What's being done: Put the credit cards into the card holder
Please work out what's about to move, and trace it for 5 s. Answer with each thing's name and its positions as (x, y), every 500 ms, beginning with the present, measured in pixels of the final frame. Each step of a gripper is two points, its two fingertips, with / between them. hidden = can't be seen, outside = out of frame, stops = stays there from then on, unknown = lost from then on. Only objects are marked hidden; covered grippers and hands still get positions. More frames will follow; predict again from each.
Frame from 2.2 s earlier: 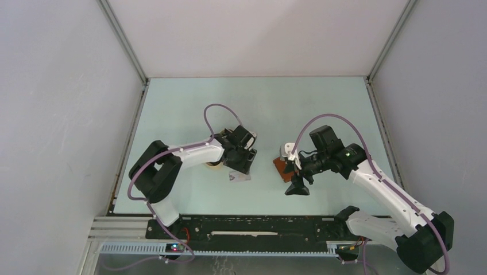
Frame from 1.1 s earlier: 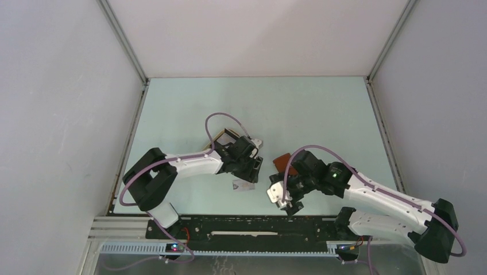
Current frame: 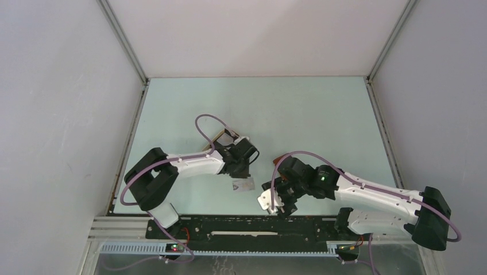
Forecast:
light grey credit card: (243, 184) (244, 188) (244, 192) (238, 196) (230, 200) (222, 204) (222, 204) (223, 204) (231, 205) (237, 206) (237, 206)
robot's left gripper: (245, 177)/(245, 177) (251, 186)/(251, 186) (244, 184)/(246, 184) (246, 193)/(247, 193) (245, 202)/(247, 202) (228, 205)/(232, 205) (215, 204)/(226, 201) (207, 199)/(218, 196) (224, 202)/(230, 200) (229, 207)/(234, 205) (226, 211)/(231, 208)
robot's right gripper: (276, 212)/(266, 195) (274, 217)/(264, 201) (272, 216)/(261, 200) (271, 217)/(260, 201) (271, 217)/(261, 200) (270, 214)/(263, 197) (252, 206)/(250, 196) (249, 197)/(250, 194) (248, 198)/(249, 195) (248, 200)/(250, 197) (243, 202)/(245, 200)

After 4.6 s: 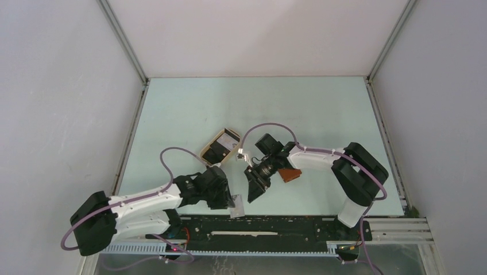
robot's left gripper: (227, 206)/(233, 205) (226, 211)/(232, 209) (230, 215)/(236, 212) (230, 216)/(236, 212) (232, 215)/(237, 210) (231, 215)/(236, 209) (232, 211)/(236, 205) (232, 213)/(237, 207) (234, 215)/(239, 209) (236, 212)/(240, 206) (238, 210)/(241, 207)
robot's right gripper: (248, 201)/(250, 198) (241, 201)/(243, 199) stops

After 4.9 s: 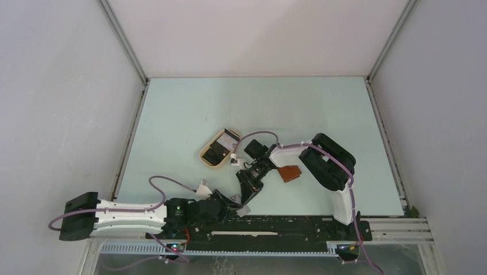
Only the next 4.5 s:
light grey credit card: (240, 205) (240, 204) (234, 195) (216, 154) (215, 151) stops
robot's left gripper: (238, 210)/(241, 206) (240, 206)/(240, 206) (235, 199)/(235, 199) (218, 158)/(218, 158) (216, 153)/(216, 153) (218, 151)/(218, 151) (208, 146)/(216, 143) (204, 139)/(221, 137) (205, 137)/(222, 140) (190, 139)/(209, 143)
robot's right gripper: (242, 204)/(244, 203) (242, 203)/(244, 202) (256, 164)/(257, 160) (278, 163)/(279, 157) (281, 161)/(281, 155) (281, 162)/(281, 155) (282, 161)/(282, 155) (290, 158)/(292, 147) (306, 143)/(319, 128) (308, 138)/(322, 123)

